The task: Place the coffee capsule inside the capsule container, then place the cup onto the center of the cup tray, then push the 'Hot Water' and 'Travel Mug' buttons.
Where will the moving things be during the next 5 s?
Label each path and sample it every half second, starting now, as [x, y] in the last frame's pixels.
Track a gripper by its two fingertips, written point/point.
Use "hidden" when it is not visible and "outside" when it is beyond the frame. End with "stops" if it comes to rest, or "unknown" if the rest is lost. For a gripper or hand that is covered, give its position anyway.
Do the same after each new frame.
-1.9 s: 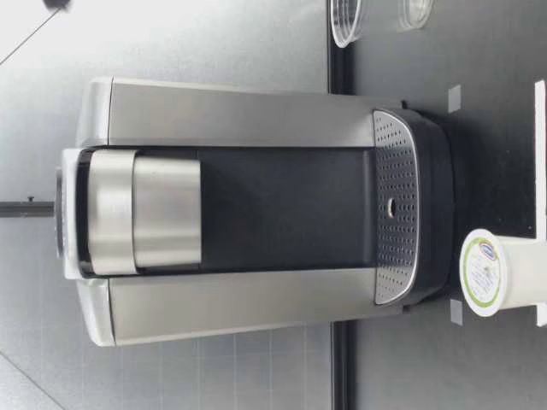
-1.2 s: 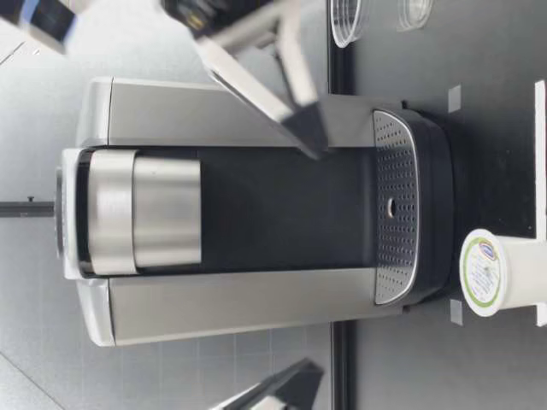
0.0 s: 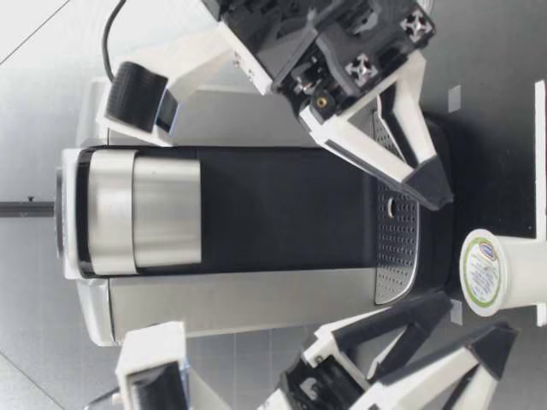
white coffee capsule: [508, 272] [508, 272] [508, 272] [508, 272] [499, 272] [420, 272] [359, 269] [344, 264] [340, 260] [335, 257] [300, 249]
silver coffee machine lid: [97, 213] [97, 213] [97, 213] [97, 213] [97, 213] [97, 213] [97, 213] [93, 213] [72, 213] [51, 213] [32, 213]
left gripper: [511, 328]/[446, 296] [515, 306]/[450, 281] [524, 292]/[458, 270] [532, 273]/[467, 253] [515, 274]/[457, 257] [426, 278]/[379, 263] [359, 276]/[319, 264] [343, 270]/[303, 260] [337, 266]/[299, 257] [332, 262]/[294, 253] [298, 257]/[256, 243]
right gripper: [445, 205]/[432, 203] [455, 221]/[441, 219] [473, 233]/[458, 230] [477, 236]/[462, 232] [450, 238]/[437, 234] [268, 217]/[265, 214] [133, 201]/[138, 197] [98, 196]/[104, 192] [57, 187]/[62, 183] [16, 178]/[19, 174] [0, 171]/[4, 168]

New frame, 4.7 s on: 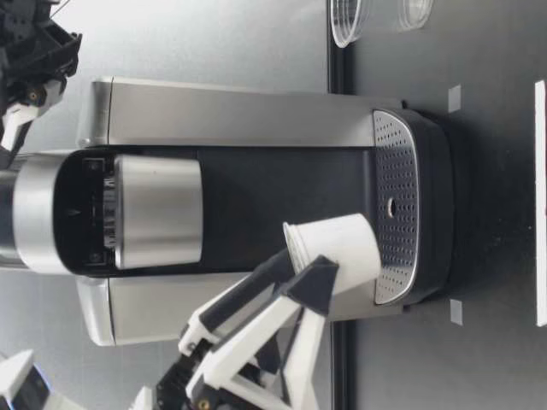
white coffee capsule: [333, 255] [278, 244] [32, 236] [12, 227] [28, 217] [42, 216] [65, 215] [96, 213] [96, 213] hidden hidden
silver coffee machine lid: [43, 213] [26, 213] [27, 213] [27, 213] [27, 213] [27, 213] [27, 213] [27, 213] [27, 213] [42, 213] [67, 213]
left gripper: [330, 261]/[292, 252] [277, 255]/[232, 237] [31, 253]/[0, 239] [13, 243]/[0, 228] [39, 228]/[0, 215] [60, 225]/[7, 209] [85, 225]/[26, 203] [85, 218]/[24, 202] [54, 287]/[26, 273] [42, 335]/[28, 324] [45, 370]/[29, 362]
right gripper: [0, 174]/[2, 171] [0, 169]/[5, 167] [0, 128]/[0, 124] [0, 124]/[0, 120] [0, 122]/[1, 118] [0, 118]/[1, 113] [0, 117]/[0, 113] [0, 118]/[0, 114] [0, 130]/[0, 126] [0, 148]/[1, 143] [0, 170]/[3, 165]

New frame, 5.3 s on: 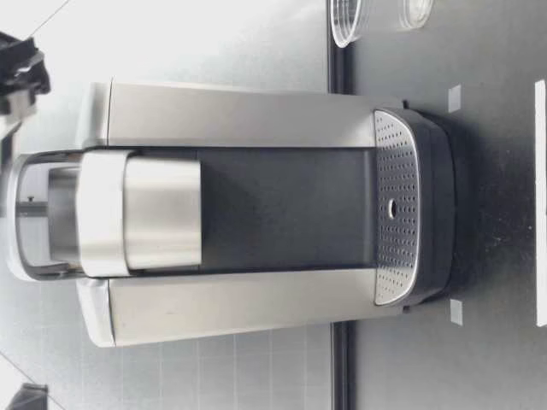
clear plastic cup: [379, 5] [379, 5] [379, 5] [379, 5] [379, 5] [379, 5] [377, 5] [372, 6] [366, 7] [354, 53] [338, 129]
silver coffee machine lid: [82, 214] [86, 214] [91, 214] stops
left gripper: [46, 391]/[29, 385] [59, 389]/[42, 383] [72, 387]/[55, 381] [85, 384]/[68, 378] [96, 375]/[79, 369] [109, 374]/[92, 368] [116, 376]/[99, 370] [119, 377]/[102, 371] [121, 377]/[104, 371] [121, 380]/[104, 374] [120, 384]/[103, 377]
right gripper: [0, 183]/[4, 178] [52, 123]/[58, 119] [105, 64]/[111, 61] [157, 4]/[164, 3] outside outside outside outside outside outside outside

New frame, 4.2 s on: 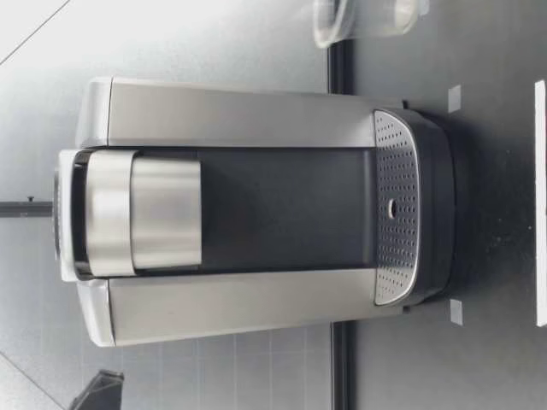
clear plastic cup: [364, 8] [348, 83] [331, 159] [334, 180] [341, 187] [349, 194] stops
left gripper: [122, 378]/[105, 372] [121, 381]/[104, 375] [119, 385]/[102, 379] [119, 392]/[101, 385] [118, 399]/[100, 393] [118, 406]/[99, 401] [115, 407]/[97, 401] [121, 408]/[103, 403] [123, 402]/[106, 396] [101, 385]/[84, 378] [74, 368]/[56, 361]
right gripper: outside outside [301, 124]/[309, 117] [305, 132]/[313, 125] [310, 142]/[318, 135] [315, 152]/[322, 144] [300, 158]/[322, 139] [242, 119]/[262, 103] [192, 104]/[206, 98] [107, 76]/[117, 73] [60, 64]/[73, 60]

